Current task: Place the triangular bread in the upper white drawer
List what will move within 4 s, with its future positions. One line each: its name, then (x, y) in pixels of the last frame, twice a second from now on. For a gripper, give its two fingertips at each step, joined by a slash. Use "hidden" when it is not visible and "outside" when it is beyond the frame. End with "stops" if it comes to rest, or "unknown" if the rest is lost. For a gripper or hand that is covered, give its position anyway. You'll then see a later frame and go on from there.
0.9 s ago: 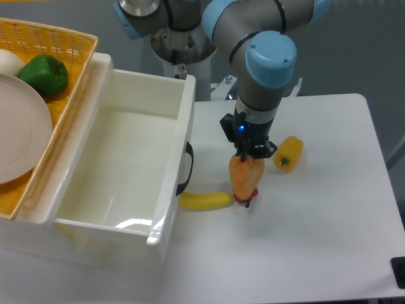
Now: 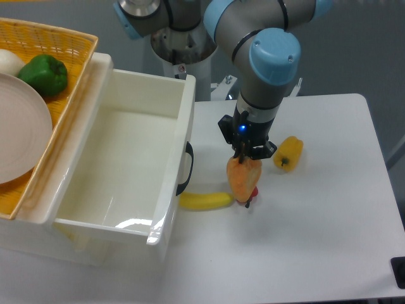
triangular bread: (244, 178) (244, 179) (242, 177) (230, 161) (201, 146) (168, 132) (146, 130) (124, 115) (115, 140)
gripper: (241, 159)/(236, 156) (242, 161)/(237, 158) (242, 159)/(236, 156) (230, 142)/(223, 139) (202, 129)/(195, 126) (166, 109)/(157, 105) (147, 109)/(138, 104) (158, 122)/(120, 100) (169, 125)/(129, 103)

